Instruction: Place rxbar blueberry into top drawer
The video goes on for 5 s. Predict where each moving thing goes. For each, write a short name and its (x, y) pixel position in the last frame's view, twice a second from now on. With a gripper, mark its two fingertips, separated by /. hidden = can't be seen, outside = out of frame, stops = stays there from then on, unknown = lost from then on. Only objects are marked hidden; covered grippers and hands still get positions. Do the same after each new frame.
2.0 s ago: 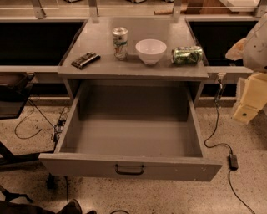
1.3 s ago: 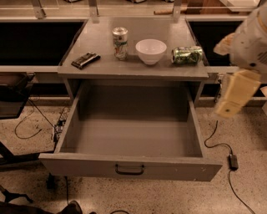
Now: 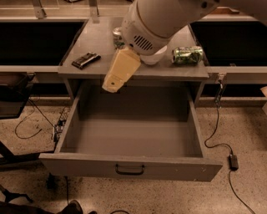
robot gripper with yellow fingers: (109, 89)/(122, 35) (88, 81)/(103, 30) (68, 73)/(84, 24) (67, 72)/(83, 24) (64, 69)/(80, 25) (55, 65)/(71, 25) (50, 63)/(64, 26) (49, 64)/(64, 27) (54, 64)/(67, 31) (60, 65)/(72, 35) (65, 66)/(76, 37)

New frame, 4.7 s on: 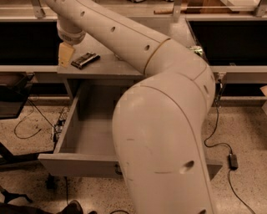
robot gripper with yellow fingers: (63, 66)/(73, 36) (66, 66)/(77, 38) (69, 66)/(80, 39) (73, 66)/(84, 41) (74, 65)/(86, 41) (72, 66)/(85, 42) (71, 66)/(84, 44) (71, 67)/(83, 45) (71, 67)/(83, 45) (72, 68)/(83, 47) (73, 67)/(82, 51)

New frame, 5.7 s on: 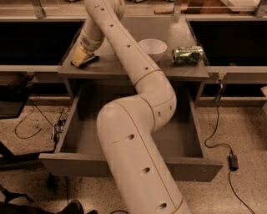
dark wrapped rxbar: (85, 61) (85, 62) (84, 62) (86, 66) (90, 73) (92, 78) (89, 85) (81, 97) (75, 108) (78, 113) (83, 117)
robot gripper with yellow fingers: (76, 65)/(80, 58) (75, 66)/(79, 59) (75, 67)/(79, 60) (77, 71)/(80, 64) (81, 79)/(85, 72) (82, 86)/(86, 78) (78, 93)/(82, 85) (72, 103)/(76, 96) (67, 113)/(71, 107) (70, 118)/(74, 112) (76, 122)/(79, 116)

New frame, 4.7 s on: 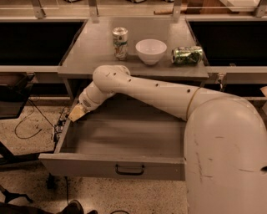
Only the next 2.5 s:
dark wrapped rxbar: (78, 115) (85, 118) (91, 121) (94, 123) stops
robot gripper with yellow fingers: (71, 120)/(75, 114) (77, 123)/(81, 117) (83, 126)/(86, 120) (87, 128)/(90, 122) (88, 128)/(92, 122) (89, 127)/(92, 122)

